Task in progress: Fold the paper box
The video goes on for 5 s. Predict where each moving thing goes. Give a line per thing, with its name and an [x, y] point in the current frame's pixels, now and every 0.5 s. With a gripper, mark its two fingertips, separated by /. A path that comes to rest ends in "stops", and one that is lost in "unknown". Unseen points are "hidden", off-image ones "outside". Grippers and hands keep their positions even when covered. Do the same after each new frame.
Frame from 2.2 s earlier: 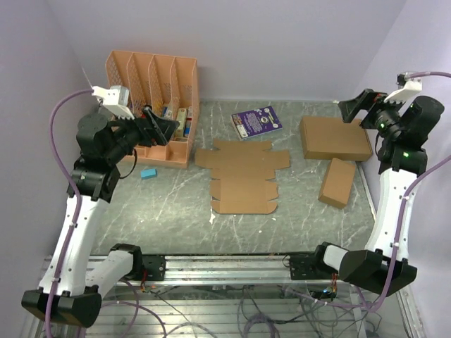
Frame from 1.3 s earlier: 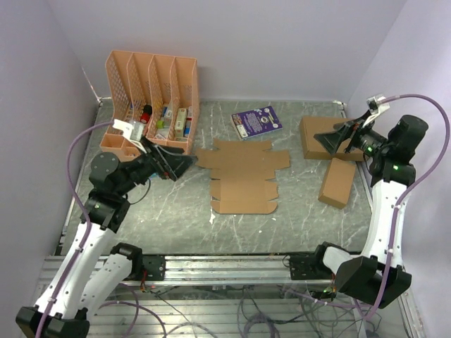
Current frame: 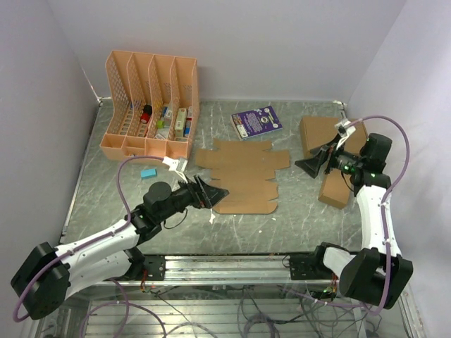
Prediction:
brown cardboard box blank: [243, 175] [243, 175] [243, 175] [243, 175] [243, 175] [243, 175] [243, 175] [245, 175] [250, 168] [259, 150] [265, 135]
robot's left gripper: [215, 189]/[227, 191] [203, 182]/[216, 181] [209, 167]/[224, 165] [209, 177]/[225, 175] [191, 173]/[205, 167] [193, 169]/[205, 163] [191, 172]/[202, 167] [192, 170]/[202, 165] [186, 161]/[200, 157] [200, 110]/[214, 121] [219, 105]/[229, 128]
robot's right gripper: [296, 161]/[309, 151] [286, 165]/[297, 154] [276, 171]/[286, 156] [274, 171]/[284, 161] [277, 164]/[292, 162] [285, 155]/[299, 155] [282, 159]/[293, 164] [282, 161]/[285, 163] [288, 141]/[289, 141] [296, 120]/[297, 119] [289, 114]/[290, 113]

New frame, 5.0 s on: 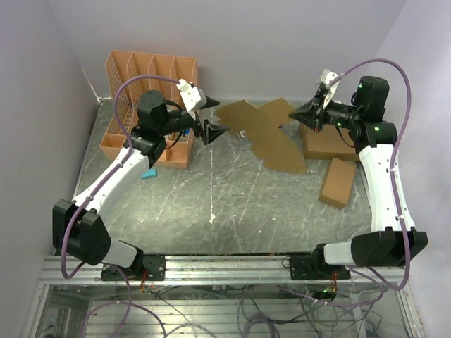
brown cardboard box blank: [266, 134] [257, 144] [254, 148] [249, 151] [236, 144] [224, 124] [232, 122] [240, 119] [248, 117] [252, 119] [251, 120]
robot's left gripper: [219, 105]/[229, 127] [228, 115]/[232, 135] [232, 129]/[232, 129] [225, 148]/[225, 148] [204, 145]/[204, 145] [191, 132]/[191, 132] [202, 127]/[202, 127] [207, 128]/[207, 128] stops
robot's right gripper: [289, 114]/[290, 113] [283, 120]/[283, 119] [281, 122]/[281, 120] [278, 145]/[289, 123] [288, 154]/[297, 147] [277, 150]/[282, 149] [279, 134]/[278, 136] [285, 119]/[283, 122] [291, 118]/[289, 119] [289, 121]/[288, 121] [287, 126]/[286, 125]

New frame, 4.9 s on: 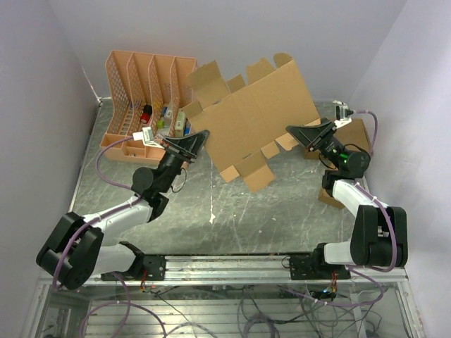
brown cardboard box blank: [251, 120] [250, 121] [249, 122] [254, 121] [260, 125] [262, 137] [261, 149] [261, 154] [262, 156] [261, 160] [260, 164]
robot's left gripper: [207, 130]/[207, 130] [207, 131]/[207, 131] [206, 131]/[206, 131] [205, 130]/[206, 131] [180, 141]/[192, 140] [182, 149]/[196, 154] [190, 144]/[200, 154] [194, 143]/[204, 151] [190, 159]/[200, 159] [201, 169]/[209, 166] [197, 150]/[206, 151]
robot's right gripper: [288, 126]/[287, 125] [285, 127]/[285, 126] [285, 128]/[285, 128] [286, 127]/[286, 127] [291, 126]/[291, 126] [291, 140]/[291, 139] [289, 150]/[289, 149] [288, 149]/[288, 148] [285, 150]/[285, 149] [283, 156]/[283, 155] [281, 160]/[282, 159]

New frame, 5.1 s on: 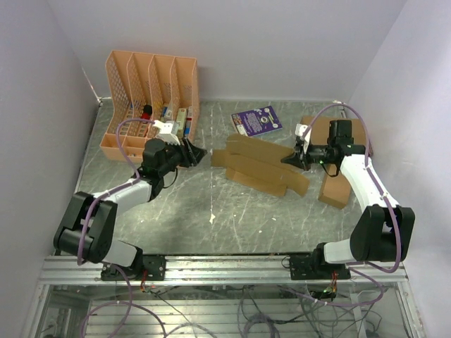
brown cardboard box blank: [259, 165] [257, 163] [256, 157] [252, 156] [249, 156] [248, 156] stops
robot's left gripper: [198, 151]/[207, 152] [208, 148]/[212, 148] [211, 165]/[219, 164] [203, 171]/[213, 173] [202, 169]/[212, 170] [210, 171]/[214, 172] [216, 171]/[216, 171] [219, 172]/[219, 172] [219, 175]/[219, 175] [218, 176]/[220, 177] [219, 175]/[222, 178]
robot's right gripper: [281, 160]/[281, 159] [279, 160]/[279, 159] [279, 150]/[279, 150] [275, 149]/[275, 149] [273, 149]/[274, 149] [272, 150]/[272, 150] [269, 151]/[269, 151] [267, 152]/[267, 151] [263, 153]/[264, 152] stops

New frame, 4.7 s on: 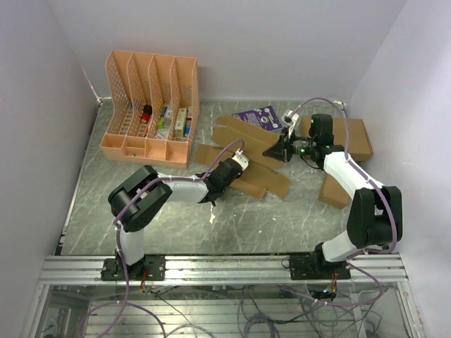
robot's left gripper: [218, 176]/[220, 178] [220, 174]/[223, 177] [220, 174]/[225, 178] [217, 169]/[223, 172] [203, 148]/[207, 150] [207, 148]/[216, 157] [212, 146]/[218, 153] [221, 158]/[224, 161] [221, 156]/[224, 159] [223, 154]/[227, 157] [217, 155]/[224, 158]

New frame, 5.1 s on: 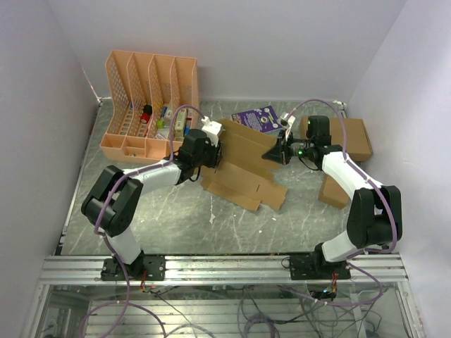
brown cardboard box blank: [243, 165] [243, 165] [239, 163] [238, 162] [240, 160] [249, 154] [254, 150] [253, 150] stops
robot's left gripper: [216, 155]/[223, 158] [217, 158]/[218, 158] [217, 157]/[217, 157] [218, 155]/[219, 156] [218, 153]/[224, 155] [212, 152]/[223, 156] [253, 192]/[263, 200] [263, 193]/[276, 198] [257, 197]/[269, 202] [259, 192]/[261, 192] [256, 185]/[256, 185]
robot's right gripper: [262, 156]/[262, 156] [262, 156]/[262, 156] [257, 156]/[257, 155] [256, 155]/[256, 155] [258, 154]/[258, 153] [269, 148]/[270, 147] [276, 145]/[277, 144] [276, 146]/[276, 145] [276, 147]/[276, 147] stops

